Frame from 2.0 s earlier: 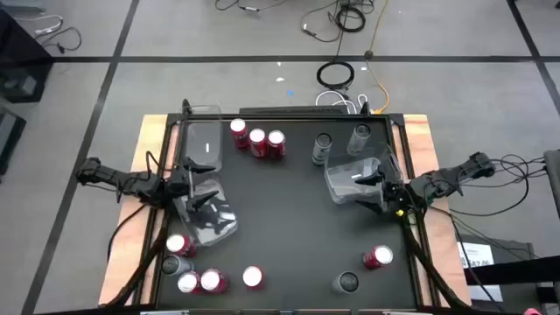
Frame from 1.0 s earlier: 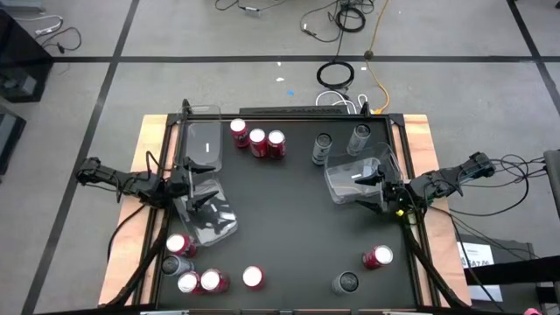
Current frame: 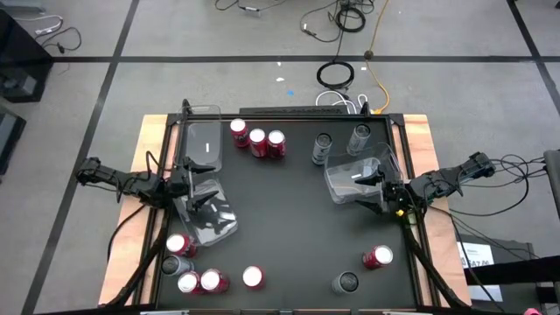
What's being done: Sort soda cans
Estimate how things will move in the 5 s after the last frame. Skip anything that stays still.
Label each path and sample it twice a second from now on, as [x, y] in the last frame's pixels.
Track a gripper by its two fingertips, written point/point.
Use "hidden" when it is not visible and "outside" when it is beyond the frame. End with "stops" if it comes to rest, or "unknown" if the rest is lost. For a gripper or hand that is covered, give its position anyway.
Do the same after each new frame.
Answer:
robot's left gripper: [217, 170]/[219, 194] [217, 170]/[219, 194] [217, 170]/[219, 194] [217, 170]/[219, 194] [217, 170]/[219, 194] [216, 169]/[220, 192] [217, 170]/[218, 189] [213, 164]/[214, 181] [203, 153]/[210, 166] [190, 141]/[204, 151] [180, 130]/[197, 136]

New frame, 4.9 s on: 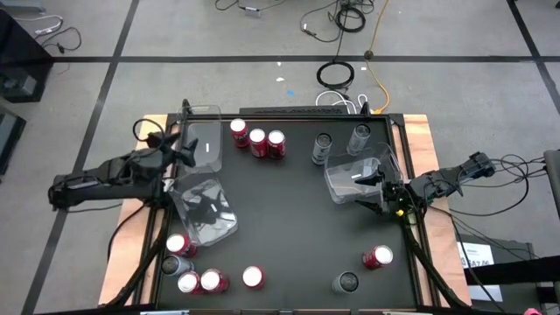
clear plastic container: [200, 140] [200, 140] [200, 140] [200, 140] [200, 140] [202, 139] [202, 138] [200, 132] [196, 114] [207, 107] [236, 126]
robot's left gripper: [182, 132]/[199, 138] [181, 132]/[199, 134] [177, 134]/[196, 134] [174, 138]/[193, 137] [177, 141]/[195, 141] [184, 141]/[189, 141] [186, 141]/[187, 141] [179, 130]/[179, 130] [173, 114]/[173, 114] [177, 96]/[177, 96] [217, 126]/[217, 126]

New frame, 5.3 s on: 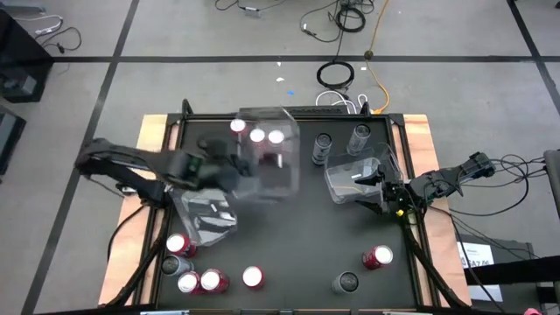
clear plastic container: [266, 155] [280, 188] [281, 199] stops
robot's left gripper: [248, 158]/[248, 158] [262, 194]/[262, 194] [258, 202]/[259, 202] [257, 203]/[259, 203] [256, 205]/[259, 205] [256, 205]/[259, 205] [252, 204]/[260, 205] [249, 186]/[257, 188] [236, 169]/[242, 174] [215, 163]/[220, 170] [204, 162]/[209, 169]
robot's right gripper: [356, 199]/[355, 183] [356, 199]/[355, 183] [356, 199]/[355, 183] [356, 199]/[355, 183] [356, 200]/[355, 183] [356, 199]/[355, 183] [356, 199]/[355, 183] [356, 199]/[355, 183] [356, 199]/[355, 183] [356, 198]/[355, 182] [358, 179]/[359, 171]

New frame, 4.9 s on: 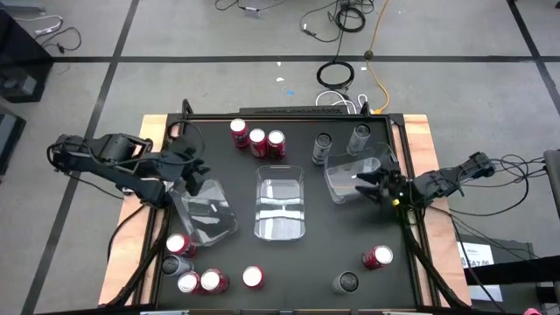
clear plastic container: [361, 174] [361, 174] [361, 174] [361, 174] [361, 174] [361, 174] [361, 174] [361, 174] [361, 175] [360, 176] [354, 182]
robot's left gripper: [205, 162]/[210, 169] [201, 156]/[206, 164] [192, 155]/[196, 164] [191, 147]/[195, 156] stops
robot's right gripper: [357, 186]/[357, 176] [368, 156]/[367, 152] [347, 138]/[354, 138] [329, 174]/[346, 185] [336, 186]/[356, 197] [352, 198]/[373, 208] [351, 194]/[369, 206] [353, 191]/[370, 204] [345, 196]/[361, 207] [347, 203]/[354, 208] [349, 218]/[350, 218]

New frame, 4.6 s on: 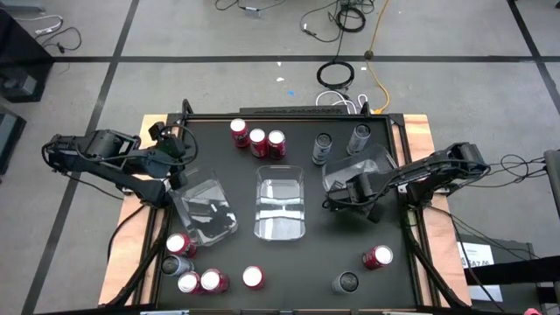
clear plastic container: [360, 177] [352, 184] [344, 191] [337, 198] stops
robot's right gripper: [346, 205]/[352, 209] [349, 219]/[349, 219] [352, 223]/[352, 223] [357, 220]/[358, 220] [357, 220]/[358, 220] [357, 219]/[358, 219] [354, 219]/[359, 219] [353, 210]/[360, 210] [354, 211]/[360, 210] [358, 209]/[359, 208] [352, 192]/[352, 192]

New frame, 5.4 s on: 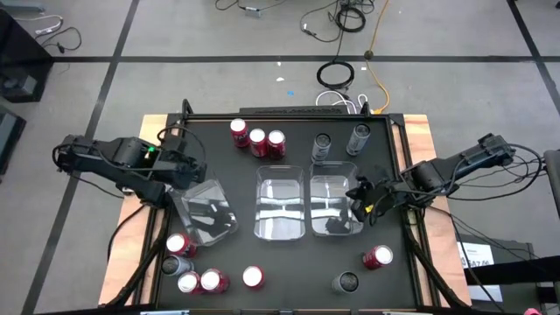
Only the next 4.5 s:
robot's left gripper: [191, 162]/[199, 165] [196, 165]/[204, 167] [199, 163]/[208, 166] [199, 159]/[218, 164] [201, 160]/[221, 164] [194, 153]/[214, 161] [194, 158]/[211, 169] [198, 158]/[211, 171] [199, 158]/[212, 171] [194, 161]/[207, 174]

